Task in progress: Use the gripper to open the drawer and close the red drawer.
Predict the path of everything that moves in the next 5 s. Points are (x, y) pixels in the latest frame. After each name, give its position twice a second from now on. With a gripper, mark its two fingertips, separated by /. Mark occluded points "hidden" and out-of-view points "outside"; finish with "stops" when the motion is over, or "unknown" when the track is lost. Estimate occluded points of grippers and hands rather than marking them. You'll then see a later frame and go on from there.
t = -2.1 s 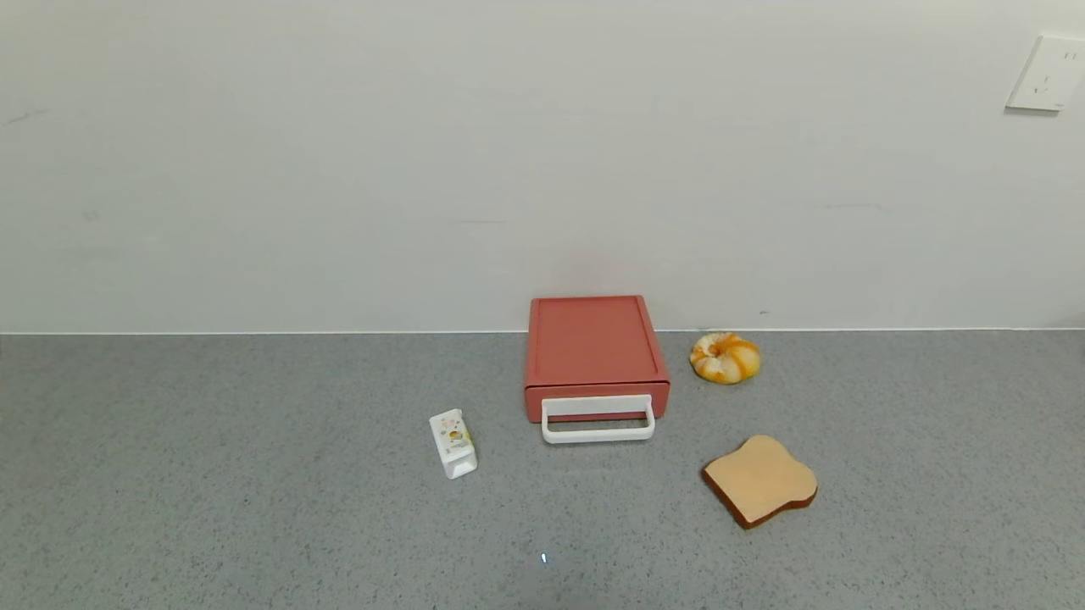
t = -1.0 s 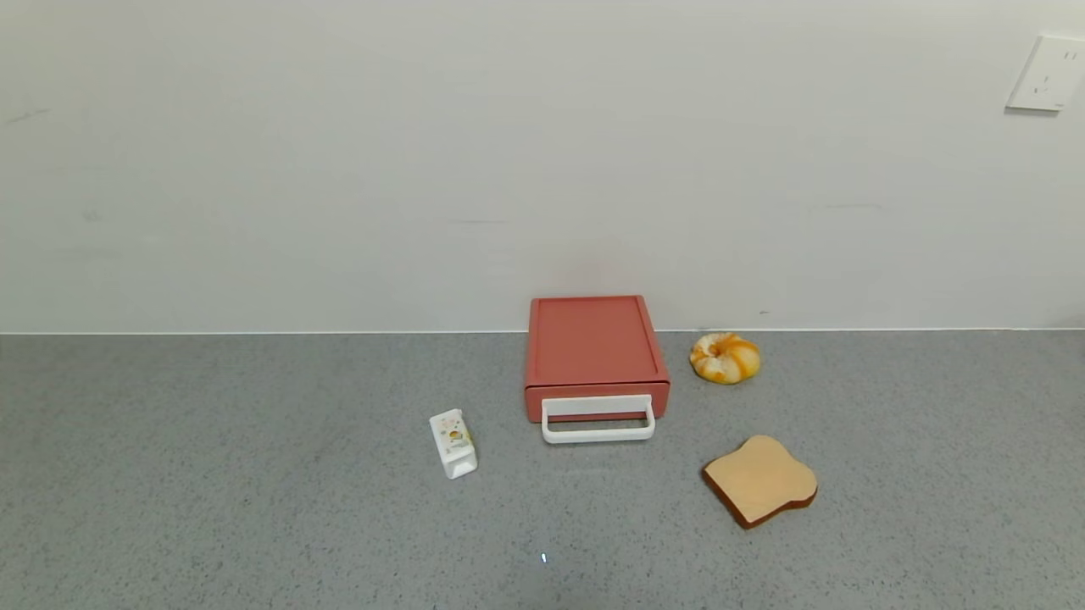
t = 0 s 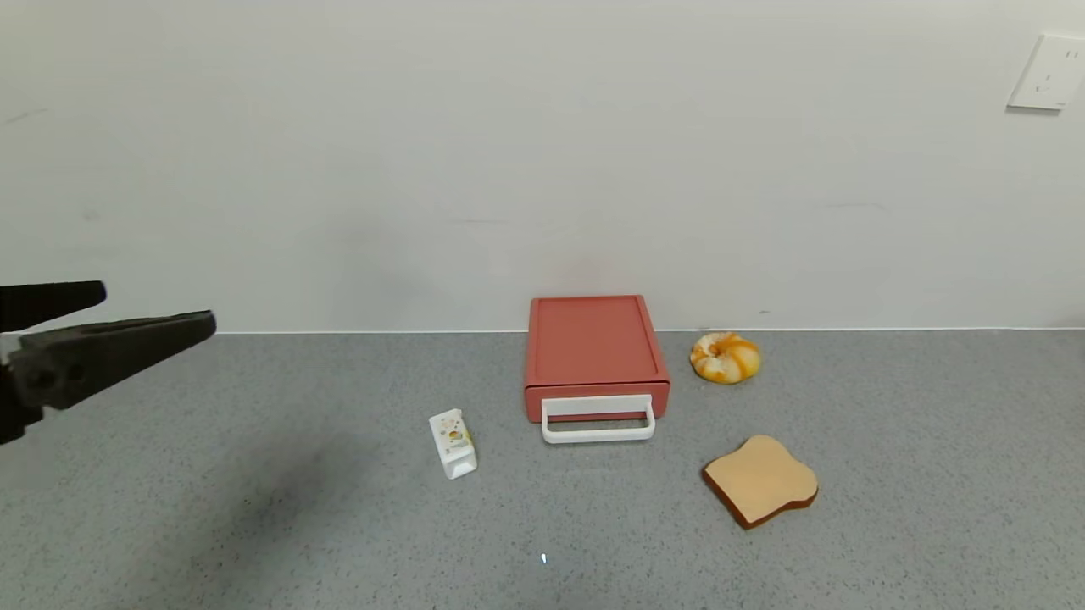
robot's left gripper: (143, 301)/(240, 331) (319, 290)/(403, 322) (412, 328)/(492, 368) (467, 376)/(517, 405) (510, 395)/(514, 397) (545, 391)/(550, 391) (576, 409)/(580, 409) (596, 422)/(600, 422) stops

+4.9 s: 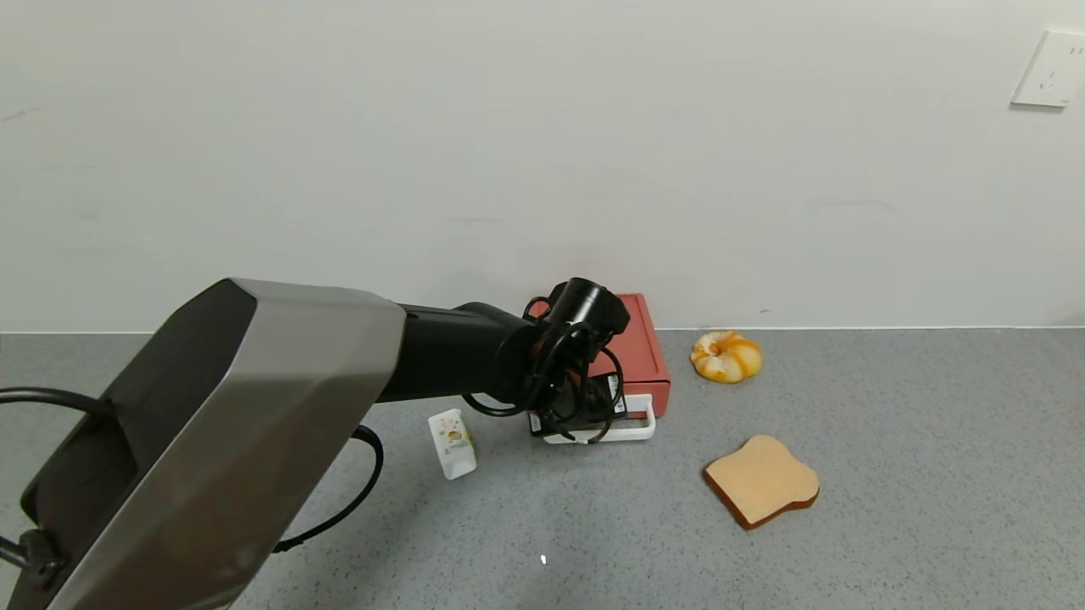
red drawer with white handle: (595, 368) (595, 368) (595, 368) (595, 368) (595, 369) (595, 373) (597, 380) (597, 387) (598, 391) (598, 397) (600, 403)
robot's left gripper: (593, 421)/(596, 421) (593, 426)/(597, 425) (595, 427)/(599, 426) (595, 428)/(599, 427) (595, 433)/(598, 433) (593, 441)/(597, 441) (590, 455)/(593, 454) (588, 464)/(592, 464) (588, 473)/(592, 473) (586, 481)/(590, 480) (591, 492)/(595, 491)

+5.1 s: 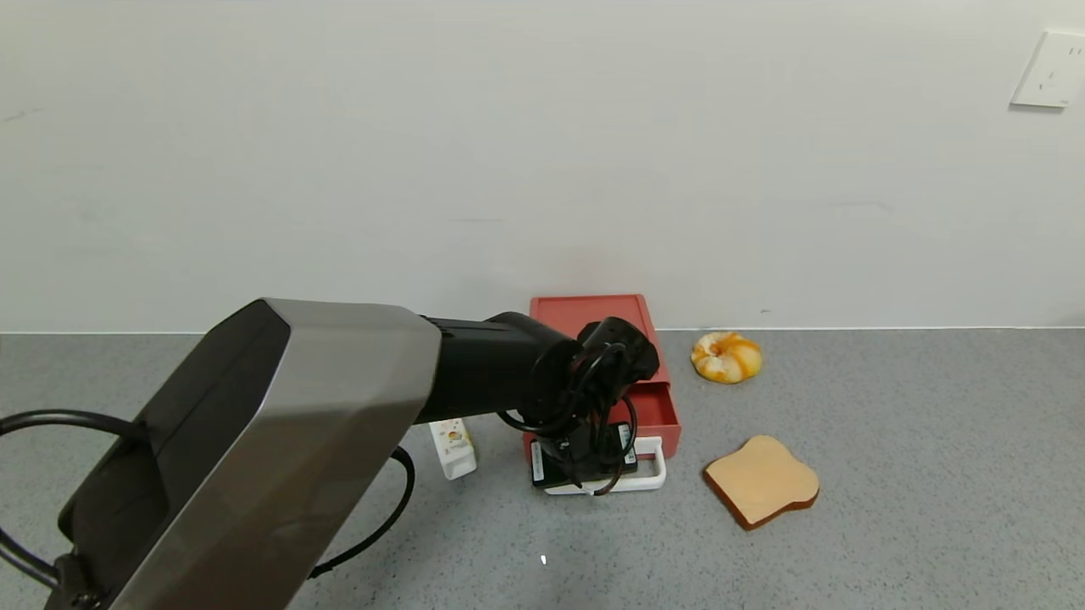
red drawer with white handle: (600, 405) (601, 413) (602, 421) (603, 429) (604, 438) (606, 450) (607, 462) (608, 467) stops
robot's left gripper: (593, 494)/(597, 494) (591, 507)/(596, 506) (590, 520)/(594, 519) (595, 533)/(600, 533) (596, 540)/(601, 539) (595, 555)/(600, 555) (597, 567)/(602, 567) (600, 572)/(605, 571) (600, 564)/(606, 564) (595, 553)/(601, 552) (560, 524)/(566, 525)

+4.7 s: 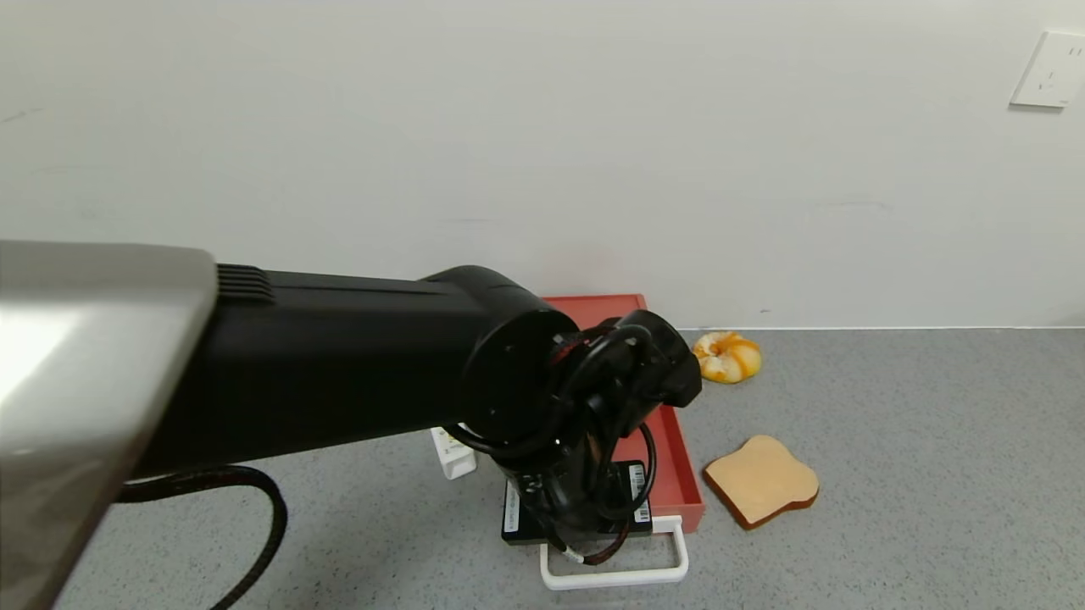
robot's left gripper: (587, 540)/(593, 540) (533, 501)/(538, 502) (477, 461)/(482, 461) (429, 465)/(433, 465) (416, 461)/(421, 462) (413, 464)/(417, 465) (420, 460)/(424, 460) (432, 464)/(436, 464) (489, 485)/(494, 485) (532, 521)/(538, 520) (569, 550)/(575, 550)

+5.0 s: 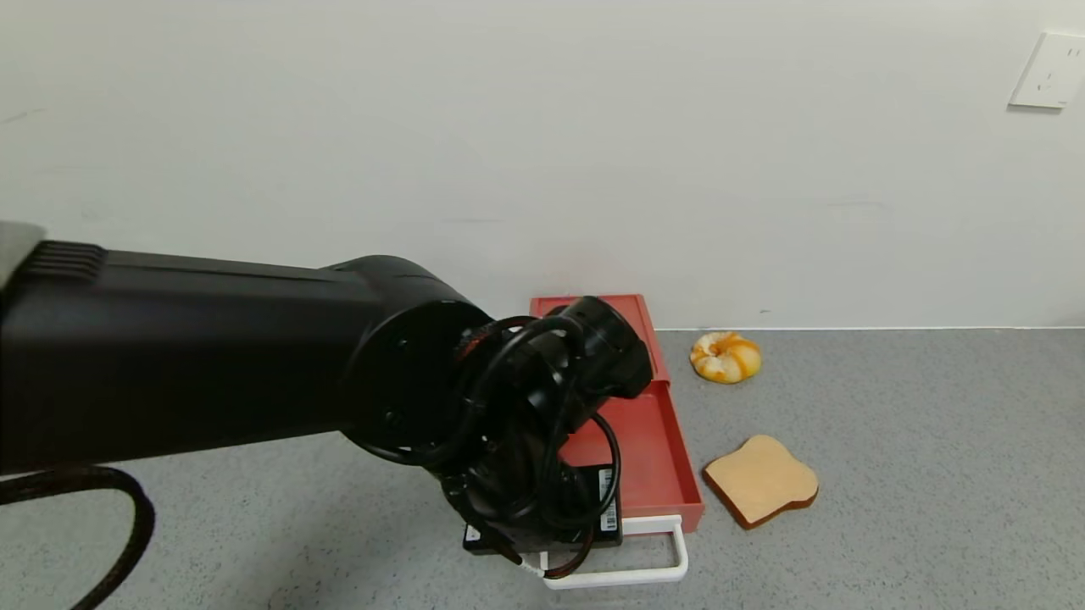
robot's left gripper: (569, 550)/(575, 550) (597, 564)/(602, 564) (609, 572)/(615, 572) (613, 569)/(619, 570) (629, 584)/(635, 585) (648, 586)/(653, 590) (638, 562)/(642, 567) (635, 569)/(638, 574) (631, 560)/(633, 566) (624, 552)/(626, 557) (619, 557)/(621, 562)

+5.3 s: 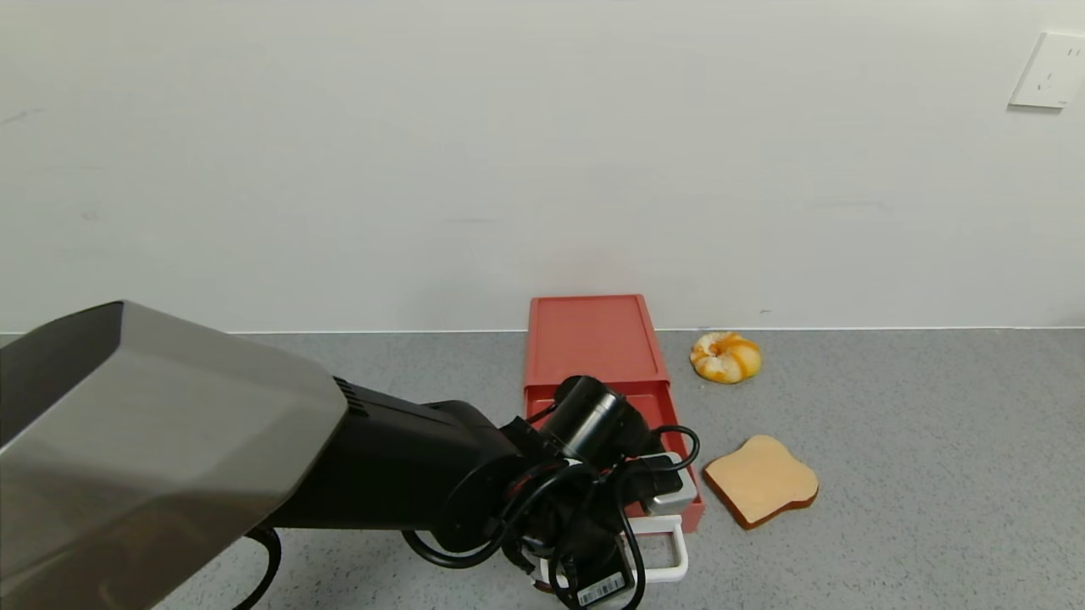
red drawer with white handle: (609, 473) (607, 461) (605, 449) (603, 435) (602, 420) (600, 409) (599, 398) (597, 388) (597, 379) (596, 372) (595, 366)
robot's left gripper: (614, 549)/(615, 555) (610, 526)/(611, 530) (599, 506)/(601, 510) (596, 494)/(598, 498) (592, 474)/(594, 478) (586, 458)/(587, 462) (578, 447)/(579, 451) (581, 434)/(583, 438) (577, 423)/(579, 427) (574, 413)/(576, 416) (570, 406)/(572, 410)

